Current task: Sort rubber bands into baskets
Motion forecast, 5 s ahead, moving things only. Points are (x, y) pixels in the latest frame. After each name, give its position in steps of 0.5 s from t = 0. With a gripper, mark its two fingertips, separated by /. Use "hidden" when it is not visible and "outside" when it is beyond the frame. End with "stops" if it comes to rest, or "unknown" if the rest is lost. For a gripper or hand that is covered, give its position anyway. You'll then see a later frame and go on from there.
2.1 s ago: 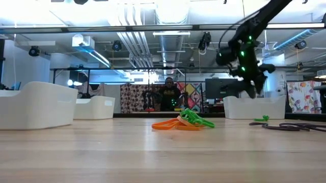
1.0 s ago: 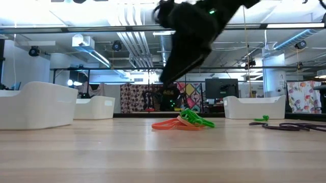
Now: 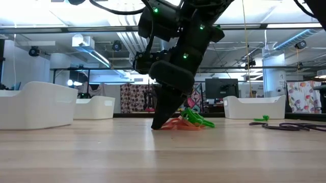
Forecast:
orange rubber band: (169, 125) (202, 98) (235, 71) (259, 99) hidden hidden hidden hidden hidden hidden hidden
robot's right gripper: (159, 132)/(159, 132) (160, 77)/(160, 77) (232, 68)/(232, 68) (255, 96)/(255, 96) (260, 103)/(262, 101) (247, 88)/(254, 85) (218, 69)/(223, 70) (179, 74)/(183, 77) (167, 113)/(171, 112) (170, 129)/(173, 127) (171, 127)/(171, 126)

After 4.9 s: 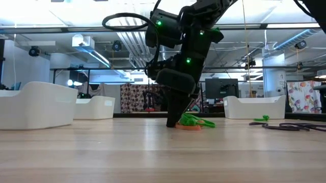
orange rubber band: (178, 124) (171, 103) (212, 85) (257, 98) hidden hidden hidden hidden hidden hidden hidden
orange rubber band: (190, 124) (182, 125) stops
green rubber band: (188, 119) (180, 118) (180, 120) (180, 120) (180, 120) (180, 120) (180, 120) (180, 120) (178, 121) (175, 121) (174, 121)
tangle of green rubber bands: (199, 121) (194, 123) stops
robot's right gripper: (172, 129)/(172, 129) (164, 95)/(164, 95) (206, 78)/(206, 78) (253, 95)/(253, 95) (261, 104)/(263, 102) (237, 83)/(242, 81) (202, 73)/(203, 75) (189, 116)/(189, 114) (183, 113)/(185, 110) (179, 104)/(179, 105) (187, 115)/(187, 112)

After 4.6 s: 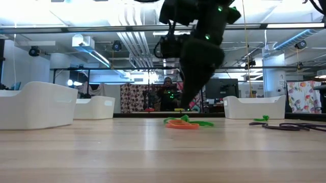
orange rubber band: (182, 126) (182, 126) (182, 126) (182, 126) (186, 121) (196, 109) (207, 96) (202, 63) (202, 57) (234, 74) hidden
orange rubber band: (181, 124) (181, 124) (181, 124) (181, 124) (185, 122) (194, 119) (204, 115) (215, 125) (220, 132) stops
robot's right gripper: (184, 108)/(183, 108) (186, 114)/(187, 112) (171, 92)/(173, 93) (186, 109)/(187, 109) (195, 135)/(195, 132) (205, 131)/(205, 131) (214, 85)/(214, 85) (208, 35)/(208, 35) (200, 45)/(200, 45) (236, 71)/(236, 71) (244, 99)/(244, 99)

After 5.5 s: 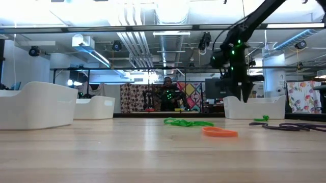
orange rubber band: (220, 132) (220, 132) (220, 132) (220, 132) (219, 133) (218, 124) (213, 79) (222, 62) (240, 74) (251, 89) hidden
robot's right gripper: (239, 103)/(244, 102) (218, 69)/(225, 70) (200, 70)/(211, 78) (206, 133)/(213, 133) (213, 118)/(215, 118) (222, 140)/(222, 139) (215, 77)/(215, 77) (218, 51)/(219, 51) (243, 66)/(243, 66) (244, 91)/(244, 91) (238, 112)/(241, 112)

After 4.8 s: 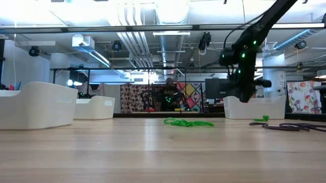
robot's left gripper: outside outside outside outside outside outside outside outside outside (15, 18)/(15, 18) (8, 70)/(8, 70)
robot's right gripper: (243, 106)/(244, 106) (231, 102)/(239, 103) (228, 71)/(236, 73) (233, 71)/(241, 73) (232, 70)/(240, 73) (232, 71)/(240, 73) (233, 71)/(241, 73) (232, 71)/(240, 73) (232, 70)/(240, 73) (232, 70)/(240, 73) (225, 67)/(232, 70)

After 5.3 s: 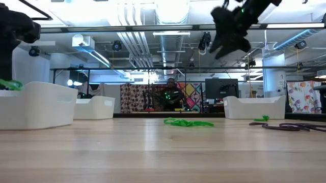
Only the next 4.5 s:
green rubber band: (174, 121) (174, 121) (174, 121) (174, 121) (174, 121) (174, 121) (168, 115) (161, 110) (154, 104) (83, 44)
green rubber band: (10, 85) (7, 91) hidden hidden hidden hidden hidden hidden hidden hidden
robot's left gripper: (6, 81)/(6, 81) (3, 86)/(3, 86) (19, 87)/(27, 86) (86, 40)/(97, 30) (139, 65)/(151, 57) (161, 94)/(171, 89) (166, 108)/(167, 107) (167, 125)/(168, 126) (159, 100)/(159, 100) (101, 44)/(101, 44)
robot's right gripper: (210, 53)/(215, 58) (193, 43)/(197, 51) outside/(197, 1) outside outside outside outside outside outside (162, 41)/(173, 47)

